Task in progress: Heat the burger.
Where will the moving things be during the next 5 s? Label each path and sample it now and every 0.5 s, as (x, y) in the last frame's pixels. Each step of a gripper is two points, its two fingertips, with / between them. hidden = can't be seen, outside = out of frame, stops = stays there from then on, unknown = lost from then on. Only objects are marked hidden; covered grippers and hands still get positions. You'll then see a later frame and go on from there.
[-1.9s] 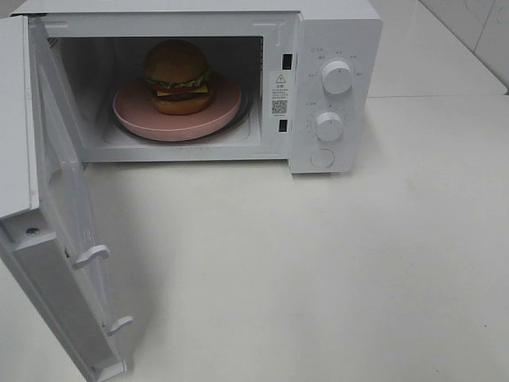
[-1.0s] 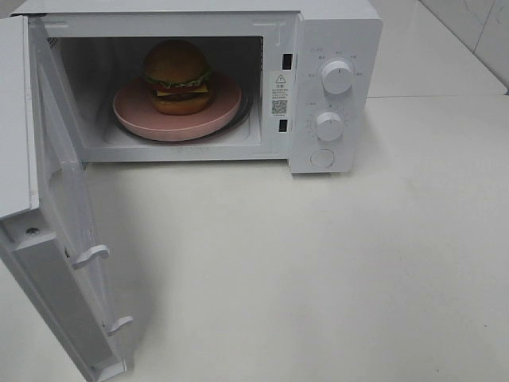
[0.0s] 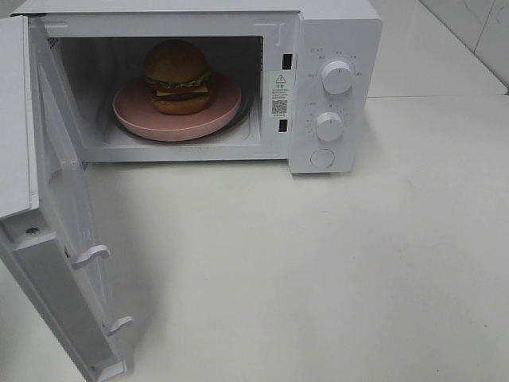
white microwave door: (54, 191) (54, 191) (54, 191) (54, 191) (83, 177) (137, 141) (160, 109) (162, 102) stops
left gripper: outside outside outside outside (48, 144)/(51, 150) (80, 132)/(83, 138) (126, 125)/(130, 131) (167, 115)/(170, 120) (198, 95)/(201, 100) (227, 76)/(230, 81) (253, 71)/(257, 75)

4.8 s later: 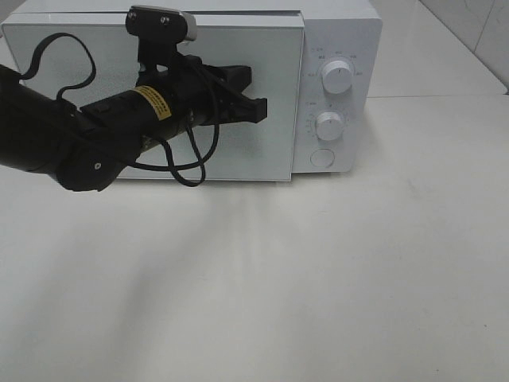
left gripper: (247, 72)/(250, 77) (264, 68)/(267, 73) (265, 63)/(269, 67) (324, 139)/(330, 143) (290, 171)/(297, 175) (229, 186)/(236, 191) outside outside outside outside outside

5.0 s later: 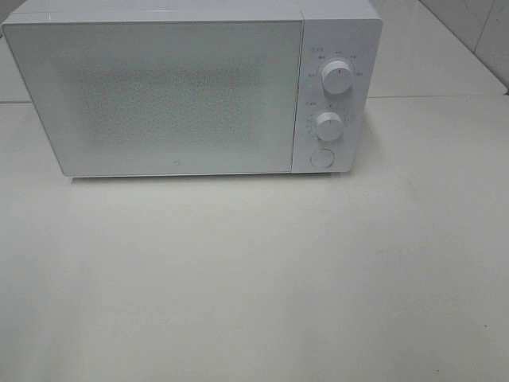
right gripper: outside outside outside outside outside outside outside outside outside (422, 132)/(484, 132) (394, 141)/(460, 143)

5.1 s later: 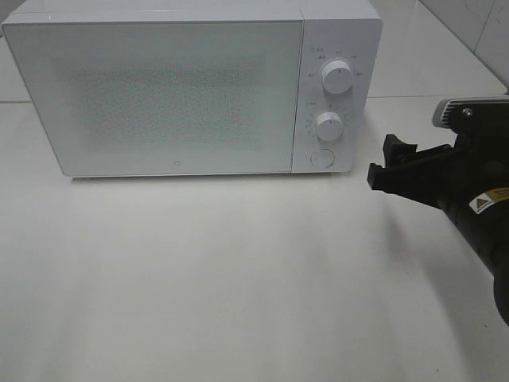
right gripper: (389, 143)/(455, 145) (364, 125)/(429, 127) (332, 128)/(398, 130) (315, 120)/(378, 122) (298, 112)/(360, 114) (300, 117)/(360, 117) (301, 123)/(360, 123) (306, 123)/(353, 125) (312, 122)/(347, 127) (318, 120)/(340, 131) (325, 116)/(332, 136)

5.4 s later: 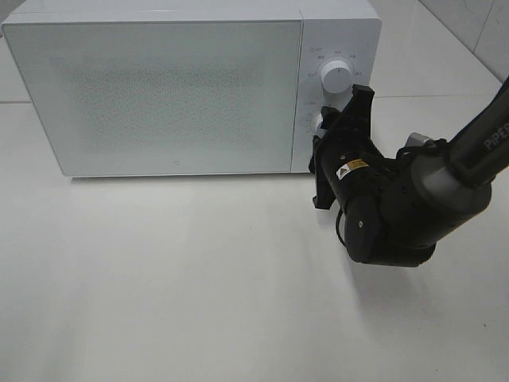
right gripper: (330, 113)/(326, 140) (330, 113)/(326, 140) (330, 113)/(326, 140) (327, 113)/(327, 160) (316, 122)/(328, 174) (296, 143)/(316, 170) (296, 169)/(301, 172) (360, 209)/(364, 214) (435, 228)/(439, 234) outside outside

